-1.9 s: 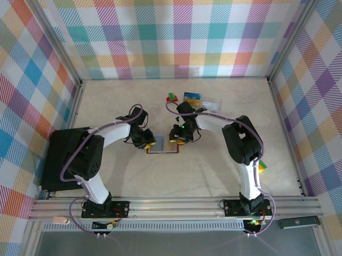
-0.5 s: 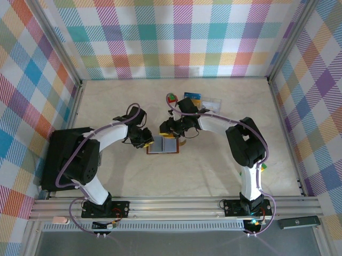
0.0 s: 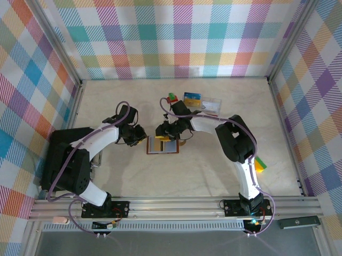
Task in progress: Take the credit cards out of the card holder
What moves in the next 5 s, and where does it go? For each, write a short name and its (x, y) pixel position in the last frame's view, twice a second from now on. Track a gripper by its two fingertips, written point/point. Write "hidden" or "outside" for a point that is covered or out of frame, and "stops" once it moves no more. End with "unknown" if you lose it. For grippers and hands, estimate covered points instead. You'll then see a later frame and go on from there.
gold credit card: (158, 144) (158, 144) (158, 144) (158, 144) (160, 144) (161, 144) (160, 143) (160, 143) (166, 141) (175, 124) (170, 111)
robot's left gripper: (142, 140)/(144, 138) (150, 142)/(151, 142) (150, 144)/(150, 144) (150, 144)/(150, 144) (150, 144)/(150, 144) (150, 142)/(151, 142) (153, 142)/(154, 142) (154, 142)/(154, 142) (153, 142)/(155, 141) (153, 126)/(161, 119) (166, 113)/(172, 108)
robot's right gripper: (156, 137)/(161, 139) (164, 140)/(167, 141) (163, 140)/(166, 141) (163, 141)/(165, 142) (165, 142)/(166, 142) (167, 142)/(168, 142) (165, 141)/(168, 142) (164, 141)/(166, 143) (170, 138)/(170, 138) (179, 122)/(180, 122) (176, 108)/(176, 108)

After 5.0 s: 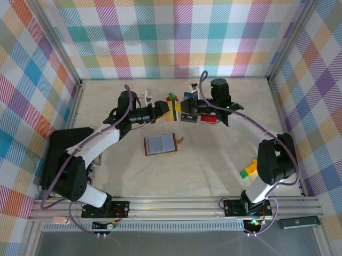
gold credit card: (170, 111) (171, 109) (171, 106) (178, 103) (186, 99) (190, 100) (191, 102) (192, 103) (192, 103) hidden (192, 103)
robot's left gripper: (166, 113)/(172, 108) (172, 105)/(172, 105) (170, 103)/(170, 103) (140, 117)/(151, 108) (123, 125)/(140, 117) (123, 124)/(140, 117) (123, 125)/(140, 117) (123, 125)/(141, 118) (124, 125)/(141, 118) (119, 133)/(135, 124) (109, 140)/(124, 127)
robot's right gripper: (176, 108)/(176, 108) (177, 107)/(178, 109) (175, 109)/(175, 109) (185, 101)/(185, 101) (192, 100)/(192, 100) (194, 100)/(194, 100) (197, 102)/(197, 102) (197, 104)/(198, 101) (195, 100)/(197, 97) (181, 107)/(188, 100) (156, 139)/(169, 134)

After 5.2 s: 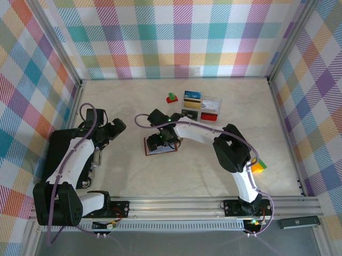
robot's left gripper: (107, 140)/(121, 127) (109, 141)/(123, 128) (113, 142)/(126, 129) (125, 141)/(133, 132) (147, 142)/(150, 139) (150, 145)/(152, 144) (150, 145)/(152, 143) (147, 142)/(150, 140) (147, 142)/(149, 140) stops
robot's right gripper: (153, 147)/(167, 142) (152, 147)/(166, 143) (154, 147)/(167, 143) (159, 145)/(167, 143) (161, 144)/(167, 143) (162, 144)/(168, 142) (176, 135)/(183, 134) (164, 133)/(170, 133) (160, 139)/(162, 140) (160, 142)/(162, 142) (158, 141)/(160, 142)

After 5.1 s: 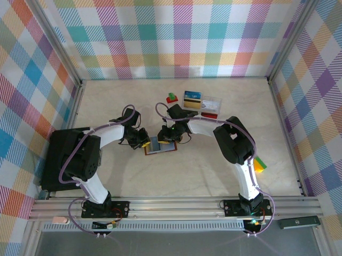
blue credit card: (155, 144) (155, 144) (156, 144) (157, 143) (158, 143) (159, 143) (159, 142) (159, 143) (159, 143) (161, 142) (166, 138)
robot's left gripper: (147, 144)/(149, 143) (147, 144)/(149, 143) (147, 144)/(149, 143) (147, 143)/(149, 141) (150, 143)/(151, 142) (150, 143)/(151, 143) (152, 138)/(154, 137) (152, 142)/(153, 142) stops
robot's right gripper: (158, 141)/(160, 142) (159, 143)/(161, 143) (159, 143)/(159, 143) (161, 142)/(161, 142) (163, 141)/(163, 141) (165, 141)/(165, 141) (165, 141)/(165, 141) (164, 141)/(165, 141) (162, 143)/(164, 144) (163, 143)/(164, 143) (170, 139)/(170, 139)

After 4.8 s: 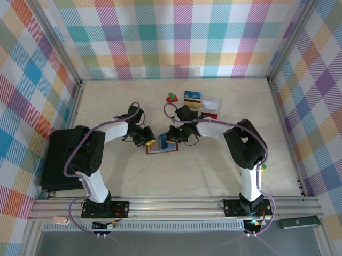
blue credit card: (163, 141) (169, 133) (169, 122) (168, 113) (165, 110) (164, 105) (161, 100) (160, 97) (172, 90) (183, 89) (191, 89)
robot's left gripper: (152, 142)/(154, 141) (148, 138)/(154, 133) (147, 122)/(159, 114) (158, 116)/(164, 111) (162, 109)/(162, 108) (160, 103)/(160, 103) (157, 98)/(157, 98) (156, 97)/(156, 97) (143, 108)/(151, 100) (128, 113)/(142, 104) (127, 110)/(143, 102)
robot's right gripper: (167, 140)/(167, 140) (173, 133)/(173, 133) (177, 116)/(177, 116) (173, 113)/(173, 113) (170, 110)/(170, 110) (170, 109)/(172, 111) (168, 106)/(169, 107) (166, 102)/(166, 102) (176, 98)/(176, 98) (195, 88)/(195, 88) (197, 90)/(197, 90)

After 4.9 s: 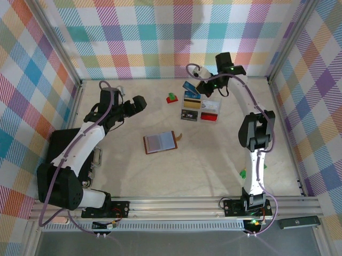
robot's left gripper: (127, 110)/(143, 102) (128, 111)/(144, 103) (129, 112)/(144, 104) (129, 112)/(145, 104) (130, 112)/(145, 104) (129, 113)/(144, 105) (122, 125)/(137, 116) (115, 136)/(129, 125) (113, 136)/(127, 125) (114, 135)/(128, 124) (116, 138)/(129, 127)
robot's right gripper: (197, 89)/(197, 89) (197, 93)/(197, 93) (198, 95)/(198, 95) (199, 95)/(199, 95) (199, 95)/(200, 93) (197, 91)/(199, 88) (184, 105)/(192, 101) (162, 133)/(175, 130) (153, 142)/(166, 139) (154, 146)/(167, 142) (155, 145)/(168, 142)

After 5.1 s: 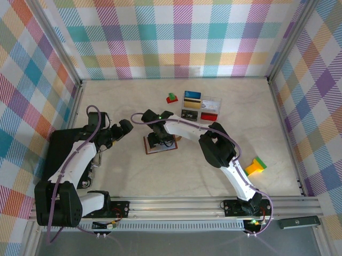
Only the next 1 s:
robot's left gripper: (116, 138)/(130, 127) (129, 140)/(137, 132) (148, 141)/(149, 140)

